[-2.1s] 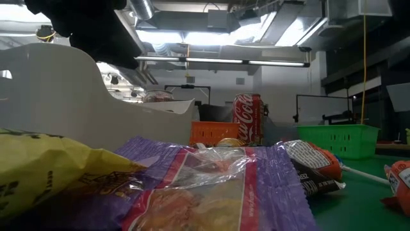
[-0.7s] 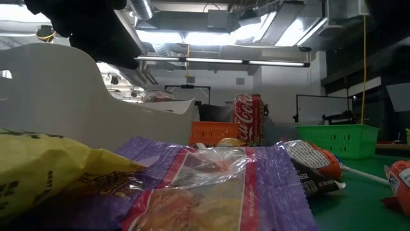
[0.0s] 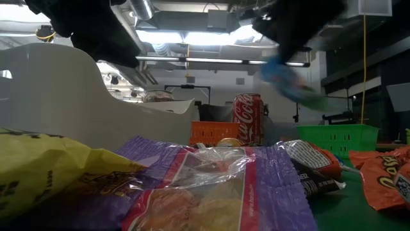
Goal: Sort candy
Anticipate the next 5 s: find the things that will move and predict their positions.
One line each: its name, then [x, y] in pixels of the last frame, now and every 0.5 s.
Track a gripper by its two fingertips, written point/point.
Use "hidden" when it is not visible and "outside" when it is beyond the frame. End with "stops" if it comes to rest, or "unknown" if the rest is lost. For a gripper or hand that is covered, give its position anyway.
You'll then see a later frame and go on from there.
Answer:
blue and green candy bag: [292, 85] [176, 37] [155, 12] [135, 33] hidden hidden hidden hidden hidden hidden hidden
robot's left gripper: [138, 63]/[138, 54] [60, 5]/outside outside outside outside outside outside outside outside outside outside
robot's right gripper: [276, 61]/[276, 61] [184, 19]/[184, 19] outside [146, 11]/[146, 11] [142, 39]/[142, 39] [140, 43]/[143, 52] [140, 42]/[143, 54] [140, 42]/[143, 54] [140, 41]/[143, 53] [140, 41]/[144, 53] [149, 32]/[151, 45]

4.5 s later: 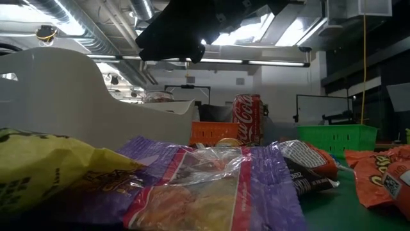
blue lollipop: hidden hidden hidden hidden [107, 32] [172, 29] [195, 53] hidden hidden hidden hidden
robot's left gripper: outside outside outside outside [114, 34]/[114, 34] [187, 51]/[187, 51] [197, 79]/[197, 79] [203, 74]/[208, 71] [203, 72]/[210, 67] [202, 57]/[208, 49] [193, 41]/[197, 28]
robot's right gripper: [140, 41]/[144, 53] [149, 32]/[151, 45] [162, 23]/[162, 36] [162, 24]/[162, 38] [211, 30]/[206, 42] [288, 52]/[274, 61] [340, 52]/[317, 59] [350, 51]/[324, 58] [383, 45]/[351, 58] outside outside

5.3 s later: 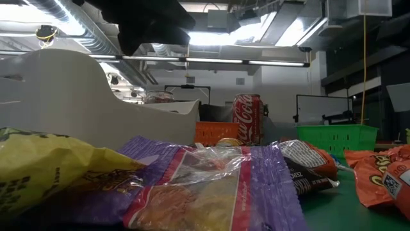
small yellow candy packet: hidden hidden hidden [384, 107] [310, 63] [192, 32] [140, 42] [129, 64] [125, 76] [122, 89] hidden
large orange Reese's bag: [384, 176] [382, 176] [363, 171] [359, 170] stops
robot's left gripper: [192, 39]/[195, 26] [192, 39]/[195, 26] [192, 39]/[195, 26] [189, 15]/outside outside outside outside outside outside outside outside
robot's right gripper: outside outside outside outside [323, 60]/[323, 60] [185, 34]/[185, 34] [140, 39]/[140, 39] [130, 65]/[130, 65] [130, 63]/[130, 63] [126, 61]/[133, 65] [127, 50]/[134, 56]

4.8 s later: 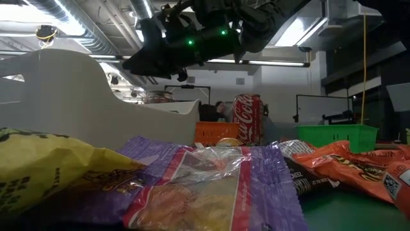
small orange candy packet: hidden hidden hidden hidden hidden hidden [61, 5] [82, 4] [102, 1] hidden [118, 1]
white plastic bin: [90, 110] [90, 110] [90, 110] [90, 110] [92, 110] [95, 109] [99, 109] stops
robot's left gripper: outside outside outside outside outside outside [61, 17]/[59, 5] [97, 12]/[97, 1] outside outside outside
robot's right gripper: [126, 60]/[133, 65] [136, 19]/[141, 28] outside/[146, 9] outside outside outside outside outside outside outside outside

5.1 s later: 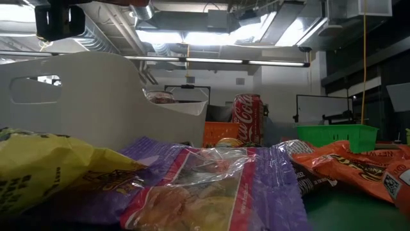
small orange candy packet: [118, 1] [120, 1] [154, 16] [224, 48] [274, 84] [279, 114] hidden hidden hidden hidden hidden
robot's left gripper: [131, 0]/outside [129, 1]/outside [125, 14]/outside [122, 19]/outside [105, 10]/outside outside outside outside outside outside outside
robot's right gripper: outside outside outside [238, 21]/[237, 20] [271, 70]/[271, 70] [274, 84]/[275, 83] [274, 88]/[275, 85] [273, 88]/[274, 86] [273, 88]/[274, 86] [273, 88]/[274, 86] [275, 72]/[275, 73]

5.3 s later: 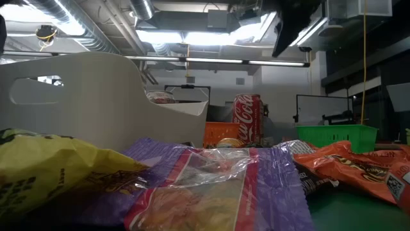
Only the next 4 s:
red candy packet: hidden hidden [83, 1] [117, 6] [134, 2] [136, 1] [137, 1] [143, 3] [227, 6]
robot's left gripper: outside outside [88, 6]/outside [137, 19]/[140, 2] [152, 8]/outside [154, 5]/outside [154, 5]/outside [148, 11]/outside [140, 26]/outside
robot's right gripper: [276, 47]/[274, 51] outside/[240, 5] outside outside outside outside outside outside outside

